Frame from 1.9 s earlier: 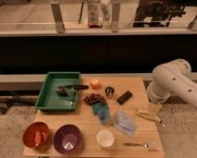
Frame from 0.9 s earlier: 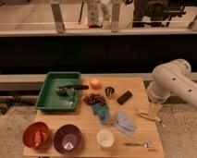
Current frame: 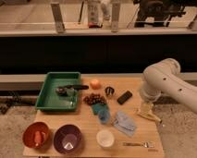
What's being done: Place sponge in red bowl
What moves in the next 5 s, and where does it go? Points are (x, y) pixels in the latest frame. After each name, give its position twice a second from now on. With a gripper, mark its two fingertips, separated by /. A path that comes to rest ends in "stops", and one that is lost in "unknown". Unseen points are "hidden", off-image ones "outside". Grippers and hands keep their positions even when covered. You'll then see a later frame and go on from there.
robot's right gripper: (144, 112)/(138, 90) (136, 112)/(129, 90) (126, 111)/(119, 90) (116, 111)/(108, 90) (111, 110)/(102, 91) (106, 111)/(96, 92) (105, 110)/(94, 92) (104, 109)/(93, 92) (103, 108)/(93, 92) stops

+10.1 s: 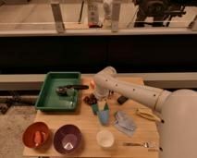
blue plastic cup: (104, 117) (104, 117) (102, 117) (103, 117) (104, 116) (106, 115) (112, 113) (113, 113) stops
robot's right gripper: (101, 109)/(94, 93) (101, 110)/(94, 94) (100, 110)/(93, 94) (99, 111)/(93, 95) (98, 109)/(93, 97) (100, 110)/(93, 95) (102, 110)/(91, 95) (104, 109)/(91, 96) (106, 107)/(90, 98) (108, 105)/(90, 100) (109, 104)/(91, 102)

